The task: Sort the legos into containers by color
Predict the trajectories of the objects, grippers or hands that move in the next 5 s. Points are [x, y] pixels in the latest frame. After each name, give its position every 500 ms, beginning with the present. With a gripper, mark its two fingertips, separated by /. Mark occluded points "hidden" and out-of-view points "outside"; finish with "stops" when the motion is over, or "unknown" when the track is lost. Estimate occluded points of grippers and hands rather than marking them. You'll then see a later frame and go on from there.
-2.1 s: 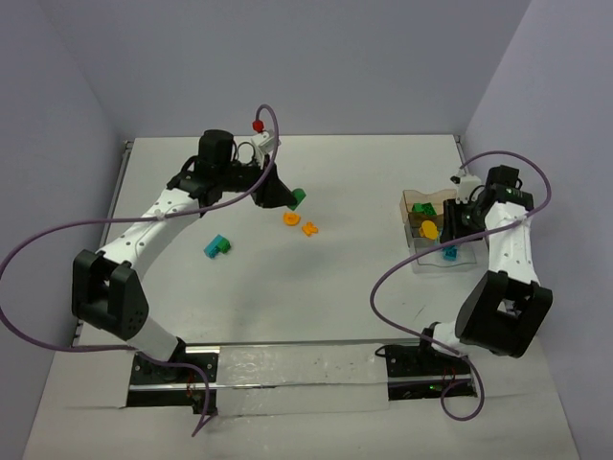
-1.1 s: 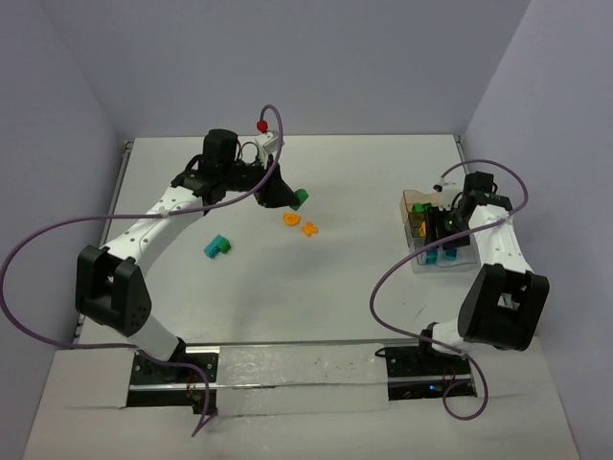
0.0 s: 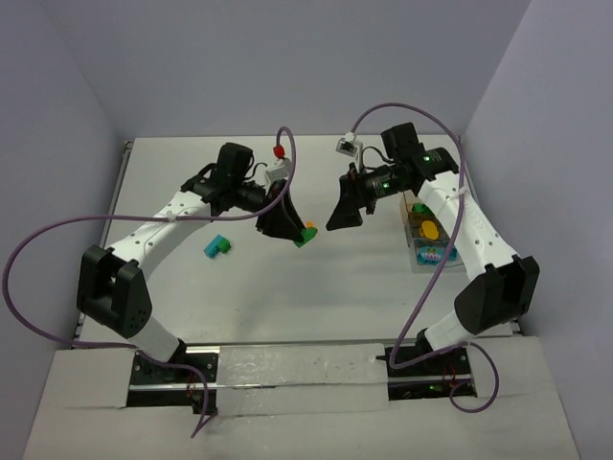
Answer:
green lego brick: [306, 236] [307, 234] [309, 233] [322, 232] [344, 231] [398, 220] hidden hidden [444, 205] stops
robot's left gripper: [306, 232]/[304, 238] [310, 233]/[307, 240] [312, 229]/[311, 234] [313, 227]/[311, 233] [311, 222]/[310, 240] [276, 190]/[291, 205] [263, 184]/[283, 196] [261, 185]/[280, 196] [249, 188]/[269, 200] [198, 210]/[215, 226] [189, 238]/[206, 249]
robot's right gripper: [326, 227]/[334, 213] [315, 237]/[321, 222] [314, 234]/[317, 225] [314, 233]/[316, 227] [320, 235]/[323, 229] [419, 219]/[429, 218] [450, 193]/[461, 194] [449, 192]/[460, 193] [432, 191]/[460, 193] [411, 176]/[440, 174] [387, 175]/[417, 172]

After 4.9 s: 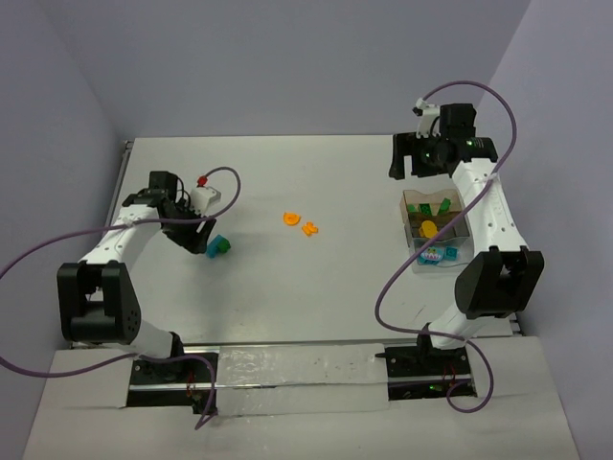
teal rectangular lego brick: [215, 246] [215, 246] hidden hidden [248, 198] [267, 181] [274, 178] [278, 181] [264, 176] [259, 173] [272, 179]
small green square lego brick: [224, 245] [224, 245] [224, 245] [239, 221] [257, 198] [275, 180] [284, 178] [286, 181] [287, 187] [344, 185] [407, 177]
robot's left gripper: [188, 240]/[205, 251] [197, 240]/[211, 248] [205, 250]/[217, 257] [212, 247]/[218, 250] [247, 200]/[253, 202] [264, 189]/[271, 191] [271, 190]/[277, 192] [274, 193]/[280, 195] [268, 191]/[274, 193] [248, 183]/[254, 184] [264, 190]/[270, 193]
robot's right gripper: [390, 174]/[419, 170] [376, 183]/[404, 180] [376, 183]/[404, 180] [368, 179]/[395, 180] [328, 166]/[349, 170] [287, 165]/[304, 169] [282, 172]/[297, 178] [280, 177]/[289, 180] [280, 180]/[287, 182] [315, 178]/[321, 180] [426, 197]/[437, 197]

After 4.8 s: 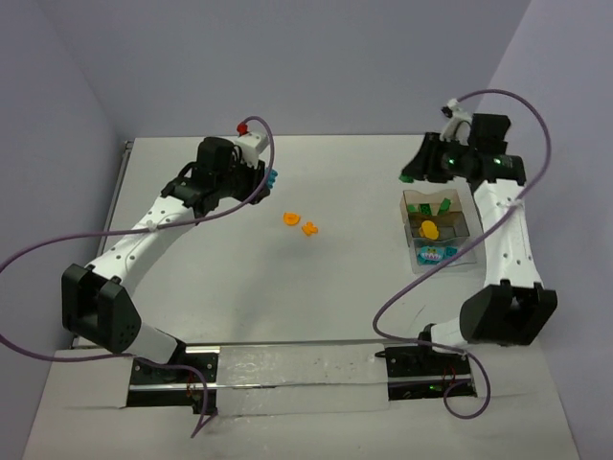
teal rectangular lego brick: [271, 178] [273, 180] [273, 180] [275, 180] [279, 181] [286, 187] [297, 212] [301, 225] [301, 226] [301, 226] [353, 233]
small green square lego brick: [407, 177] hidden hidden [442, 196] [437, 201] [433, 204] [433, 204] hidden hidden hidden hidden
robot's left gripper: [262, 188]/[268, 191] [265, 190]/[271, 193] [266, 190]/[272, 193] [267, 190]/[272, 193] [267, 190]/[273, 192] [281, 195]/[285, 198] [291, 219]/[291, 223] [295, 231]/[294, 234] [295, 232]/[294, 236] [295, 231]/[295, 235] [282, 215]/[288, 232]
robot's right gripper: [401, 173]/[411, 173] [435, 207]/[447, 207] [441, 193]/[452, 193] [439, 193]/[450, 193] [424, 196]/[453, 195] [383, 175]/[405, 169] [326, 200]/[331, 190] [311, 217]/[312, 205] [306, 220]/[307, 212] [303, 225]/[304, 220] [347, 214]/[350, 211]

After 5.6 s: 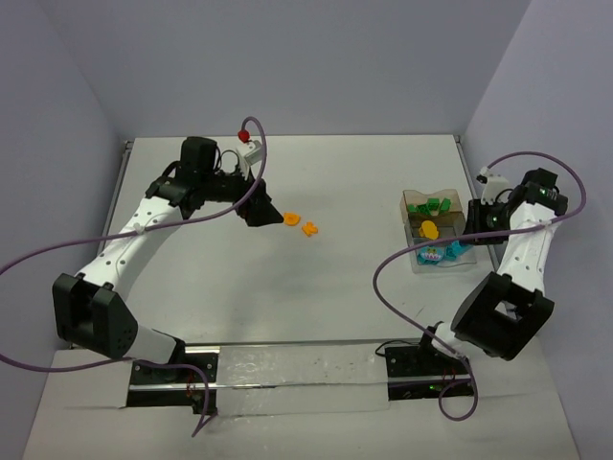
teal rectangular lego brick: [459, 247] [482, 245] [466, 241] [460, 245] [467, 245] [465, 251] [464, 256] hidden hidden [464, 256] [464, 256]
robot's left gripper: [272, 201]/[284, 218] [263, 188]/[283, 202] [260, 185]/[282, 198] [259, 185]/[281, 198] [259, 185]/[281, 198] [258, 185]/[281, 198] [252, 184]/[273, 195] [244, 184]/[263, 190] [237, 184]/[257, 188] stops
robot's right gripper: [461, 243]/[470, 243] [479, 242]/[488, 242] [462, 237]/[471, 237] [458, 241]/[467, 241] [464, 241]/[473, 241] [454, 243]/[479, 243] [422, 198]/[454, 194] [335, 213]/[356, 201] [309, 217]/[321, 210] [298, 225]/[306, 221] [302, 232]/[308, 228]

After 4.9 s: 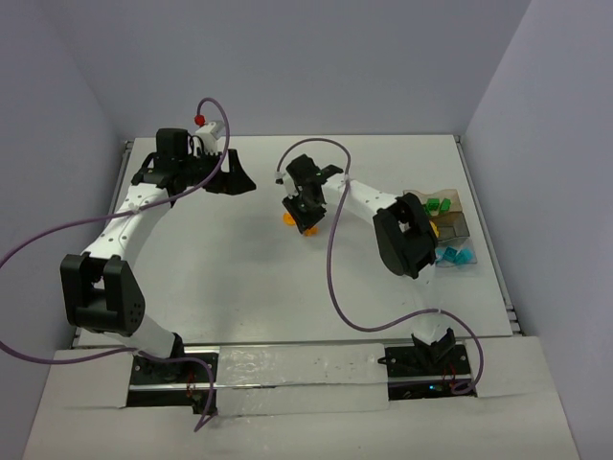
small orange lego piece: [307, 231] [307, 231] [307, 231] [333, 205] [415, 214] [431, 228] [426, 231] [424, 232] hidden hidden hidden
robot's left gripper: [235, 183]/[255, 185] [235, 183]/[256, 185] [235, 183]/[256, 185] [234, 180]/[255, 184] [249, 182]/[273, 192] [247, 175]/[272, 186] stops
robot's right gripper: [301, 232]/[308, 228] [303, 233]/[309, 229] [305, 232]/[307, 230] [326, 206]/[329, 205] [430, 210]/[433, 210] [431, 227]/[434, 227] [422, 228]/[428, 228] [400, 203]/[420, 199] [326, 224]/[341, 215] [302, 228]/[317, 218] [304, 233]/[315, 225]

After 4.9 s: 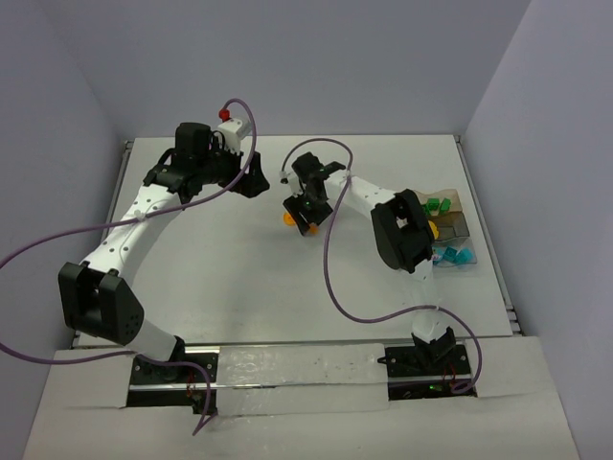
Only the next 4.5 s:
small orange curved lego piece: [312, 227] [312, 227] [314, 228] [315, 227] [315, 227] [315, 227] [315, 227] [315, 228] [332, 221] [396, 216]
robot's right gripper: [303, 234]/[316, 224] [306, 232]/[314, 227] [313, 227]/[313, 227] [324, 224]/[342, 213] [305, 230]/[323, 222] [308, 226]/[321, 222] [311, 225]/[320, 222] [314, 225]/[318, 223] [335, 212]/[339, 210] [416, 199]/[421, 198]

